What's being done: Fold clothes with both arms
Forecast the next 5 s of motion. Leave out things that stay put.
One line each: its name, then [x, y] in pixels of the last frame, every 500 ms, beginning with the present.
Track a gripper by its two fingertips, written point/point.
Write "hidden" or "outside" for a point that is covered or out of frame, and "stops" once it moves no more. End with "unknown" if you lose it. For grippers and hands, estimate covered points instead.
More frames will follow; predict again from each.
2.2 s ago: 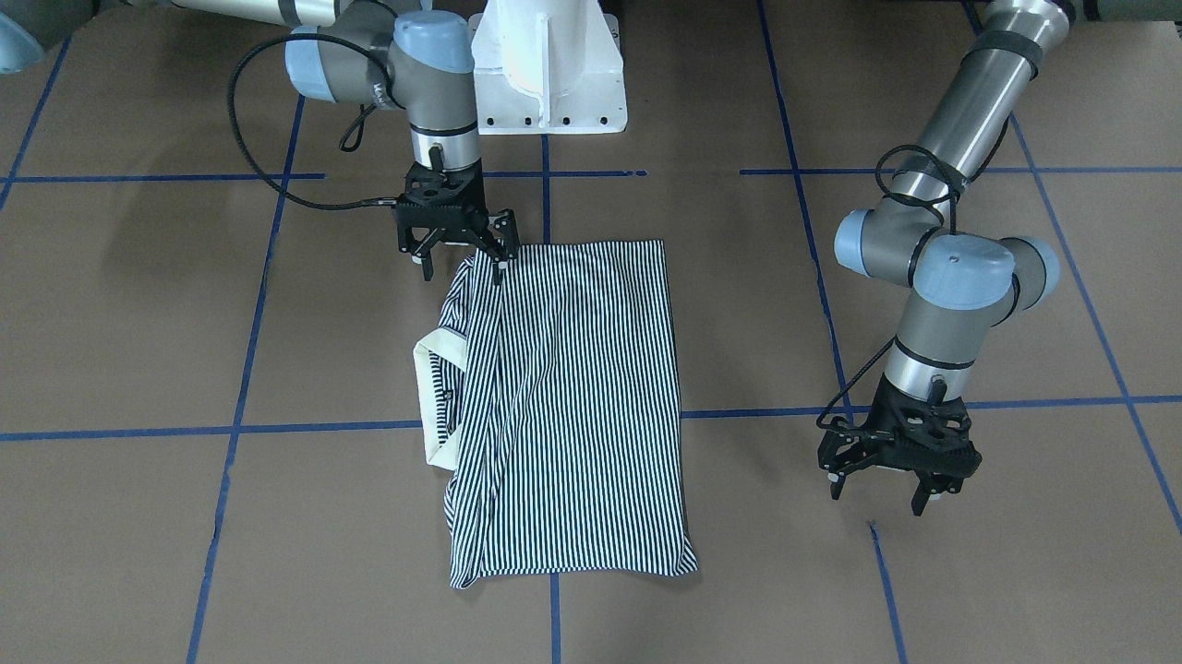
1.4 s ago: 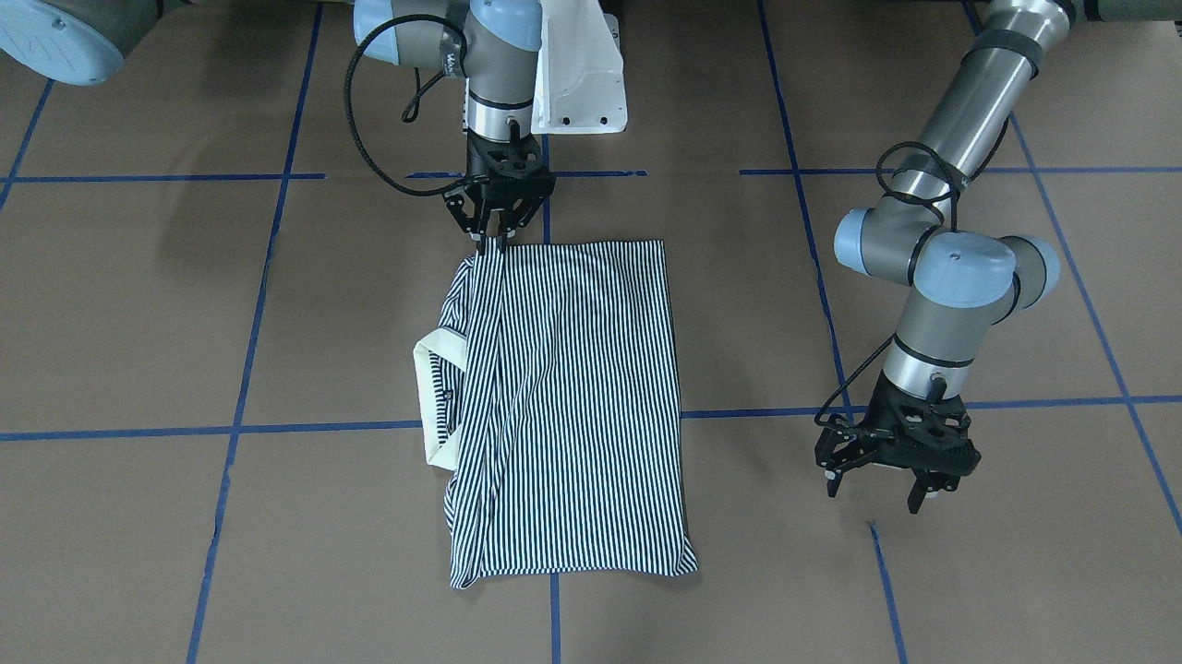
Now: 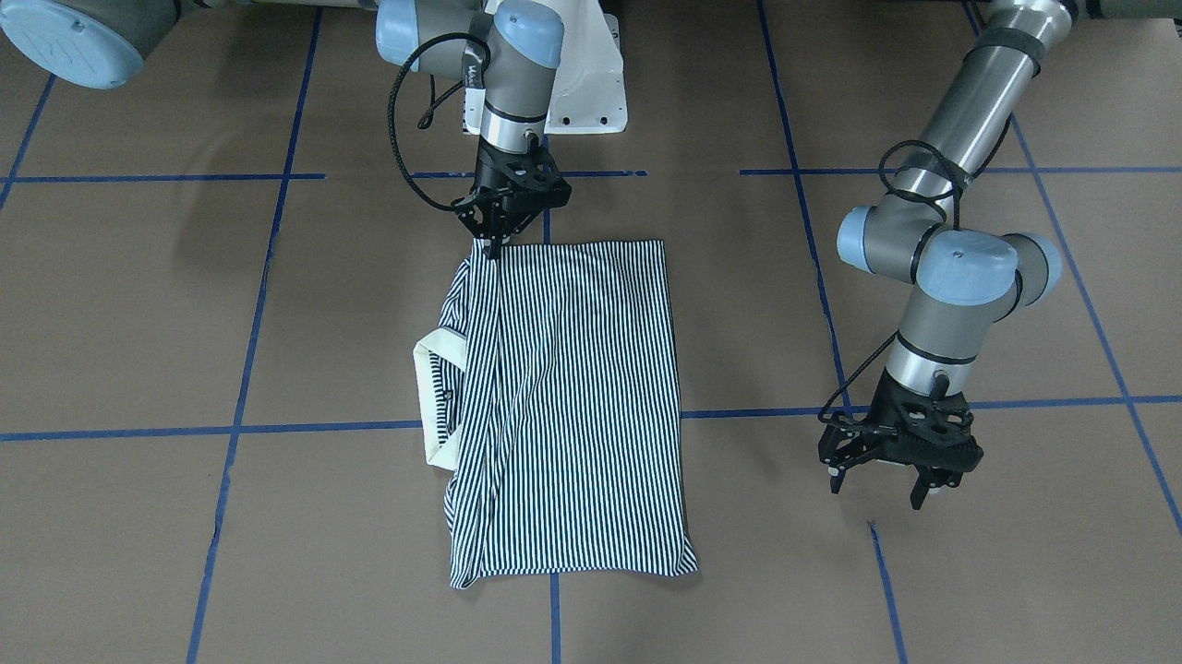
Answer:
robot's left gripper: [911, 506]/[837, 491] [910, 506]/[836, 491] [906, 504]/[832, 488] [867, 475]/[796, 458] [758, 353]/[698, 337] [690, 257]/[639, 250] [650, 238]/[620, 240] [640, 238]/[618, 240] [629, 239]/[627, 239] stops
robot's right gripper: [487, 258]/[487, 258] [447, 253]/[447, 253] [440, 251]/[427, 252] [459, 237]/[400, 248] [471, 224]/[410, 240] [471, 226]/[410, 240] [470, 227]/[408, 241] [469, 228]/[408, 242] [468, 229]/[407, 243] [468, 232]/[409, 241] [488, 244]/[448, 236]

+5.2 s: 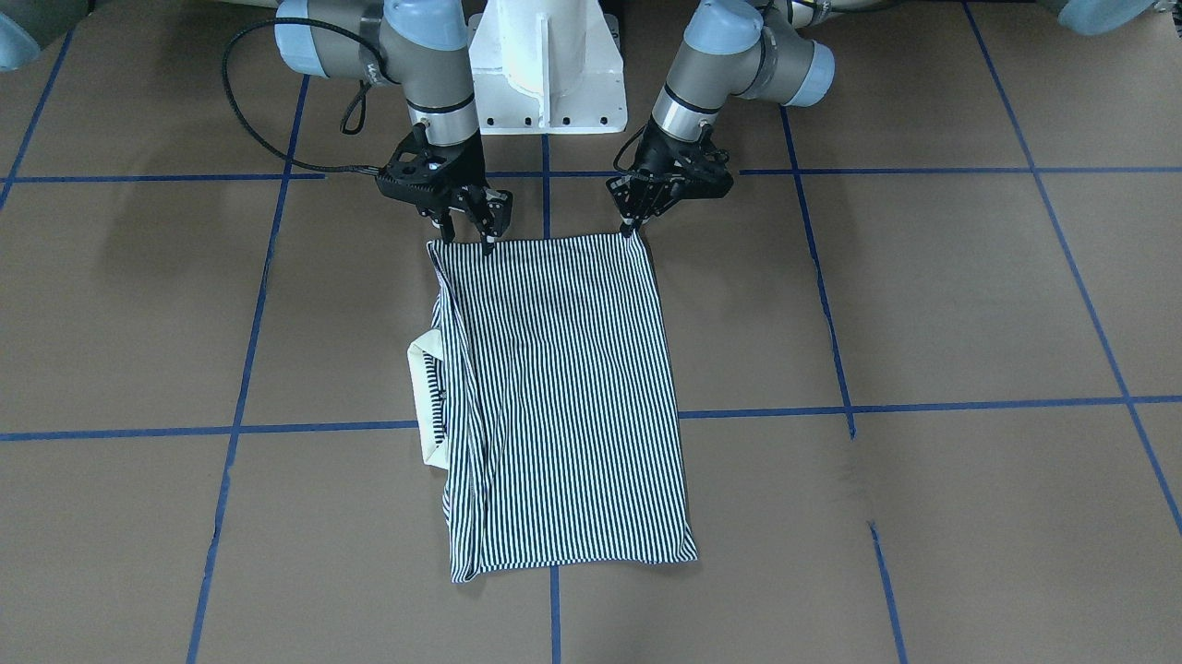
striped shirt with white collar: [556, 404] [556, 404] [556, 404] [556, 404] [556, 404] [557, 405] [558, 406] [559, 397] [555, 342] [551, 286] [550, 271]
robot's left gripper: [627, 237]/[626, 237] [626, 237]/[625, 237] [626, 237]/[625, 237] [627, 237]/[625, 237] [626, 237]/[625, 237] [626, 236]/[625, 237] [626, 236]/[625, 237] [625, 235]/[623, 235] [621, 184]/[620, 184] [633, 89]/[631, 88] [633, 148]/[631, 148]
robot's right gripper: [488, 254]/[451, 243] [482, 266]/[446, 253] [487, 261]/[451, 248] [493, 266]/[458, 253] [490, 275]/[455, 261] [488, 278]/[456, 265] [481, 274]/[471, 270] [483, 271]/[480, 270] [481, 232]/[477, 231] [460, 144]/[456, 143] [473, 213]/[470, 212]

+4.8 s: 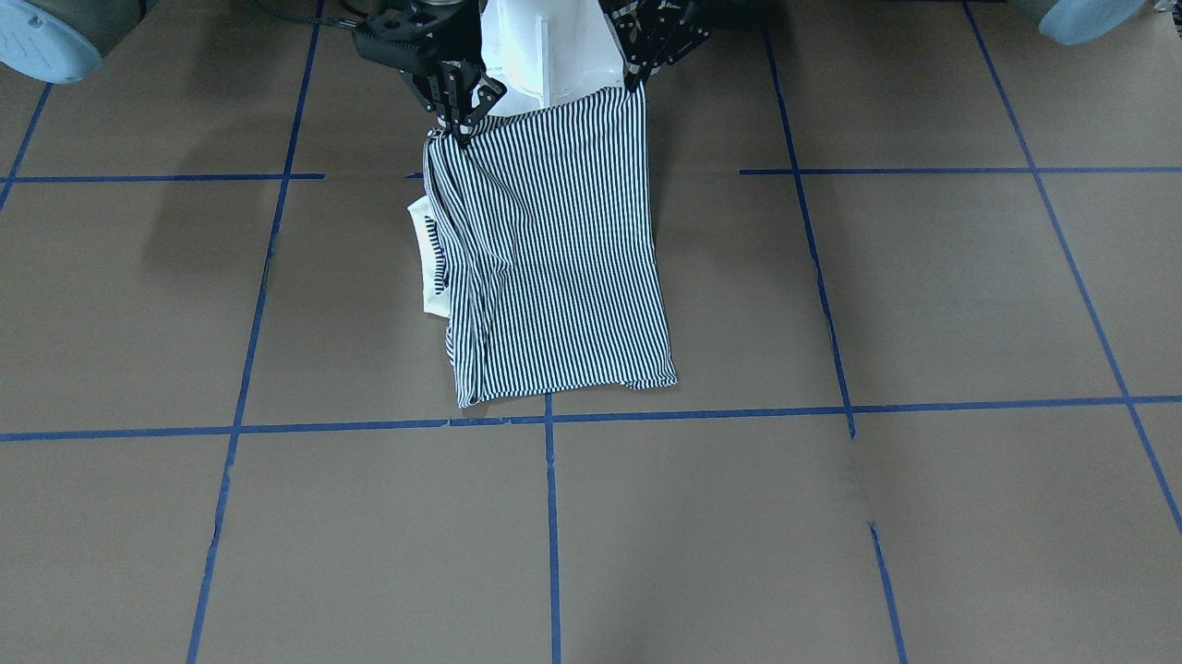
striped shirt with white collar: [549, 255] [552, 294] [554, 320] [553, 324] [552, 326] [551, 328] [550, 330] [549, 333] stops
robot's left gripper: [632, 114]/[630, 114] [645, 205]/[644, 205] [656, 293]/[654, 293] [664, 336]/[662, 336] [676, 340]/[656, 340] [728, 341]/[659, 333] [732, 342]/[663, 333] [731, 341]/[663, 333] [728, 340]/[661, 334] [676, 339]/[613, 339] [675, 356]/[613, 356]
robot's right gripper: [469, 172]/[465, 171] [476, 265]/[473, 263] [490, 332]/[487, 330] [491, 364]/[487, 363] [506, 370]/[487, 364] [554, 347]/[493, 335] [550, 340]/[486, 334] [512, 401]/[445, 392] [444, 487]/[368, 472] [421, 488]/[341, 476] [421, 483]/[342, 471]

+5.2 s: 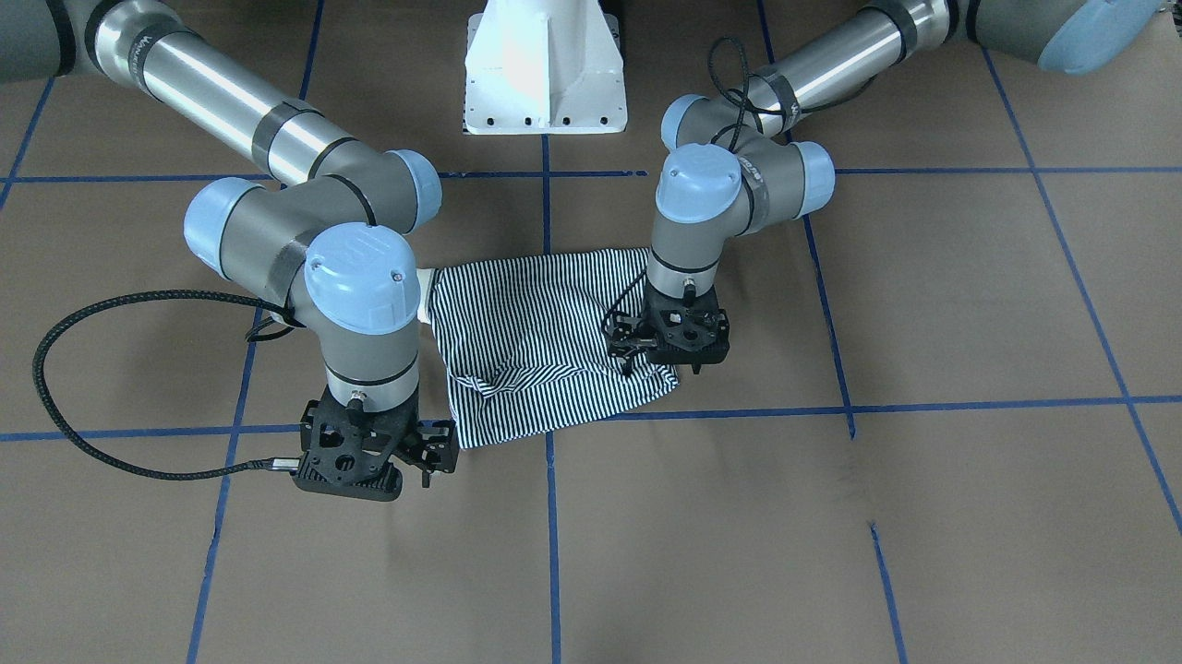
robot's left gripper: [693, 372]/[630, 373] [765, 438]/[697, 435] [797, 461]/[725, 449] [797, 461]/[725, 449] [795, 459]/[723, 446] [795, 458]/[723, 445] [794, 440]/[721, 425] [886, 396]/[808, 369] [1166, 379]/[1071, 343] outside outside
robot's right gripper: [424, 480]/[345, 469] [475, 441]/[398, 433] [513, 401]/[454, 392] [488, 391]/[474, 389] [477, 397]/[475, 396] [461, 416]/[453, 415] [463, 430]/[407, 425] [286, 402]/[201, 413] outside outside outside

